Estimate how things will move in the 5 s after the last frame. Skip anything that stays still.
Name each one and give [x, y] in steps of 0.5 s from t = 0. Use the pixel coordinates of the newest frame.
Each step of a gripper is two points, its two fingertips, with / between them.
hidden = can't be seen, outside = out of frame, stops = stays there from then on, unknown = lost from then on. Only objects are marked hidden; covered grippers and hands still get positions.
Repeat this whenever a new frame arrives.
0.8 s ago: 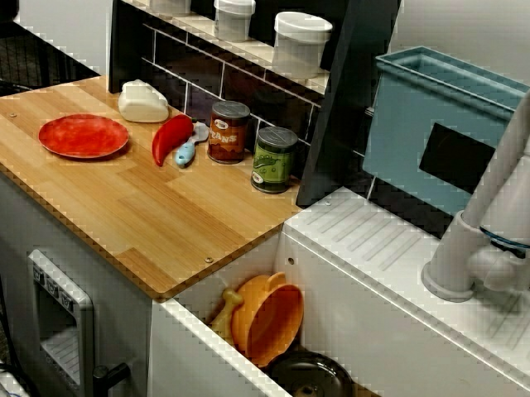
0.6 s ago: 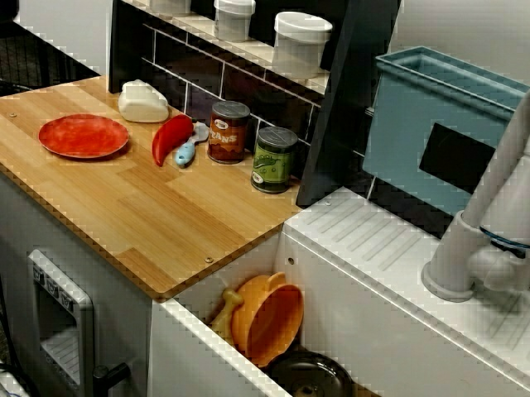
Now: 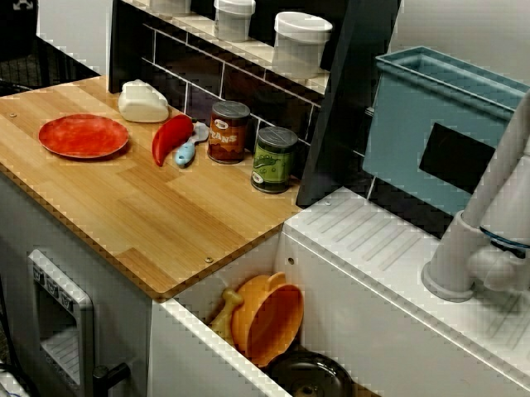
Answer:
black robot gripper: [0, 42]/[14, 58] [3, 30]/[32, 47] [3, 16]/[40, 33] [3, 1]/[37, 19] [12, 3]/[48, 22] outside outside [14, 10]/[44, 20] [3, 17]/[29, 30] [0, 24]/[20, 38] [0, 31]/[19, 45]

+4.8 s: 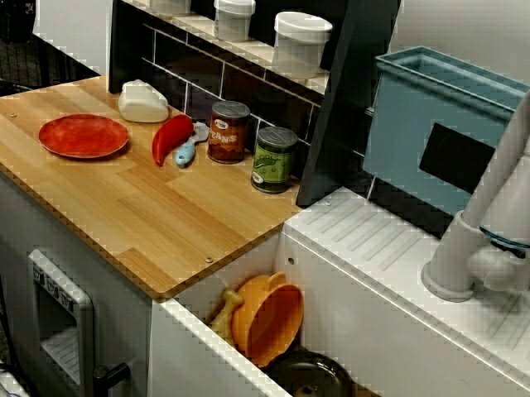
black robot gripper: [0, 28]/[17, 42] [0, 35]/[21, 49] [5, 39]/[30, 54] [18, 39]/[46, 54] [32, 39]/[62, 54] [44, 41]/[76, 56] [51, 49]/[83, 65] [57, 58]/[89, 75] [56, 67]/[88, 84] [56, 77]/[86, 94] [55, 88]/[85, 106]

